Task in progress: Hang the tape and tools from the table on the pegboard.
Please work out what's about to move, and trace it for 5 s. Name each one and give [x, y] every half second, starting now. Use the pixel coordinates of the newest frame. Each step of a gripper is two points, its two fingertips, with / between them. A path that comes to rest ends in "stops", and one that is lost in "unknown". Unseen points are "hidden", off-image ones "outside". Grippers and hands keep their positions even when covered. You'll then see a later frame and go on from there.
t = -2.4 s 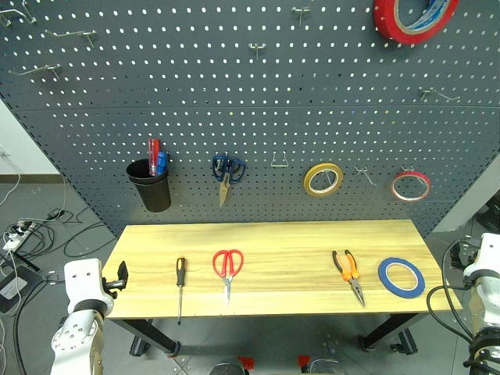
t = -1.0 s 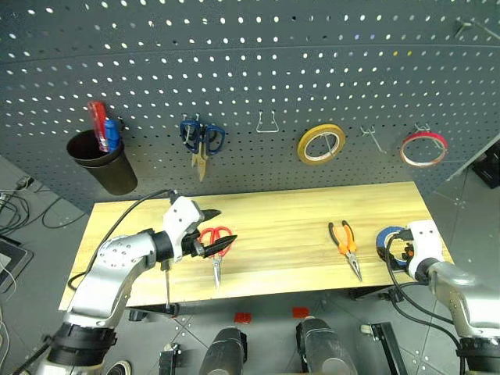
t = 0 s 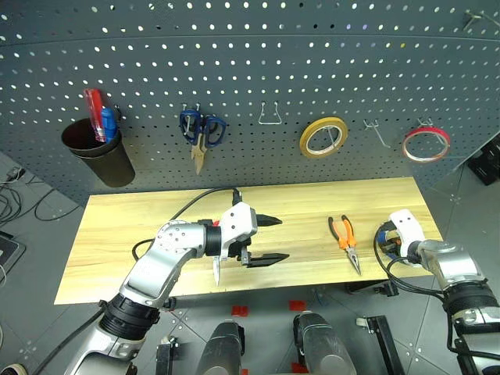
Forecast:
blue tape roll: [397, 241] [403, 196] [381, 157] [372, 148] [373, 143] [372, 141] [372, 145] [367, 146] [370, 146] stops
orange-handled pliers: [346, 243] [346, 240] [345, 240] [343, 239] [344, 238] [346, 237] [345, 237] [337, 237] [317, 203] [291, 136] [266, 69]
left gripper: [283, 222]/[290, 255] [286, 191]/[301, 223] [287, 170]/[304, 200] [253, 182]/[270, 209] [238, 200]/[250, 227] [237, 204]/[249, 232] [235, 203]/[248, 230] [232, 200]/[247, 226] [222, 190]/[241, 212] [216, 175]/[238, 195] [209, 159]/[235, 177]
right gripper: [381, 245]/[391, 242] [374, 206]/[385, 202] [352, 167]/[363, 163] [331, 208]/[360, 205] [327, 235]/[368, 228] [336, 234]/[372, 229] [336, 234]/[363, 230] [330, 237]/[347, 234] [310, 208]/[323, 205] [282, 145]/[296, 142] [255, 82]/[270, 79]

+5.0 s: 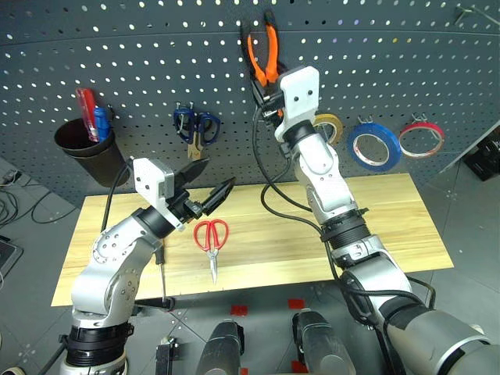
orange-handled pliers: [266, 69] [273, 101] [270, 107] stops
red-handled scissors: [212, 245] [214, 245] [216, 245] [216, 245] [218, 245] [213, 223] [208, 201] [201, 174] [201, 162] [201, 149] [195, 144]
left gripper: [209, 159]/[235, 177] [210, 166]/[235, 184] [199, 202]/[229, 213] [190, 258]/[219, 259] [202, 248]/[227, 248] [198, 227]/[216, 228] [194, 206]/[205, 208] [184, 186]/[194, 188] [164, 197]/[188, 197] [144, 207]/[183, 207] [134, 234]/[168, 232]
right gripper: [255, 82]/[270, 79] [257, 126]/[289, 120] [254, 197]/[286, 175] [246, 250]/[265, 220] [243, 270]/[260, 237] [248, 262]/[266, 229] [254, 253]/[272, 220] [255, 245]/[274, 212] [252, 241]/[271, 208] [250, 237]/[268, 204] [234, 246]/[254, 214]

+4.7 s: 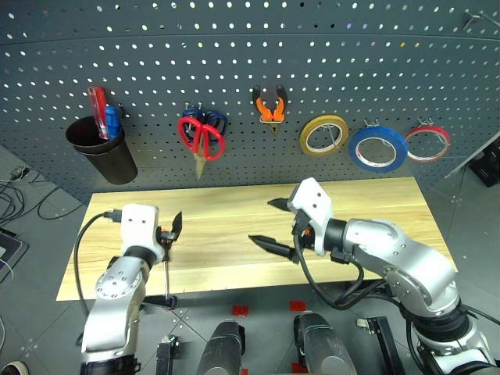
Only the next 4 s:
blue tape roll: [377, 149] [376, 147] [376, 145] [378, 147] [382, 155] [373, 160] hidden hidden hidden
orange-handled pliers: [271, 109] [270, 106] [270, 104] [272, 105] [280, 113] [273, 124] [270, 130] [267, 136] [267, 140]
red-handled scissors: [201, 145] [196, 141] [197, 137] [199, 137] [211, 142] [210, 151] [208, 155] [206, 159] [205, 162]
black and orange screwdriver: [165, 261] [163, 260] [160, 257] [150, 234] [131, 142] [62, 60] [88, 97] [115, 134] [128, 150]
left gripper: [136, 212]/[181, 211] [139, 239]/[165, 237] [149, 248]/[158, 245] [145, 223]/[155, 223] [121, 134]/[136, 134] [32, 36]/[61, 36] [37, 58]/[77, 62] [42, 80]/[94, 89] [30, 86]/[87, 89]
right gripper: [248, 236]/[267, 202] [225, 247]/[246, 215] [210, 247]/[231, 215] [216, 237]/[236, 200] [219, 215]/[240, 178] [234, 192]/[256, 160] [222, 179]/[244, 144] [210, 165]/[232, 128] [209, 162]/[233, 124]

